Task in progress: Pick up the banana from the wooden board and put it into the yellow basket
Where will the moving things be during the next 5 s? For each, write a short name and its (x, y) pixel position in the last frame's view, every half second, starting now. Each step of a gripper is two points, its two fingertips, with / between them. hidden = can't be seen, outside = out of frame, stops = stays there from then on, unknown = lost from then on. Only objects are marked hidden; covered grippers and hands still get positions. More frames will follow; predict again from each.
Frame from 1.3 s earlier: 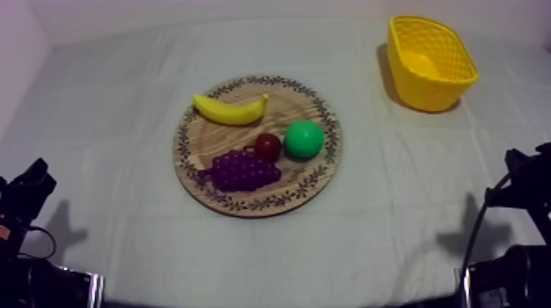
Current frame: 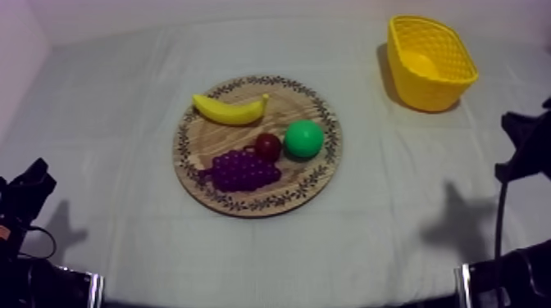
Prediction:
yellow banana: (230, 111) (230, 111) (230, 111) (230, 111) (230, 111) (230, 111) (229, 110) (243, 104) (311, 72) (379, 41) (439, 18)
robot's right gripper: (504, 120)/(505, 120) (420, 23)/(421, 22) (275, 8)/(276, 8) (249, 69)/(249, 68) (241, 110)/(248, 80) (225, 114)/(234, 85) (222, 124)/(231, 98) (224, 124)/(231, 104) (253, 88)/(260, 69) (354, 22)/(365, 7) (422, 25)/(434, 15)

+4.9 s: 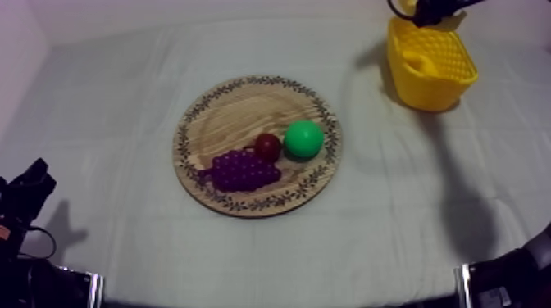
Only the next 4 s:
yellow banana: (434, 15) (440, 35) (435, 51) hidden hidden hidden hidden hidden hidden
robot's right gripper: (414, 24)/(426, 13) (426, 42)/(438, 33) (421, 62)/(433, 53) (417, 60)/(433, 50) (438, 53)/(442, 52) (479, 77)/(479, 77) (491, 153)/(492, 153) (503, 157)/(503, 157) (509, 157)/(510, 157)

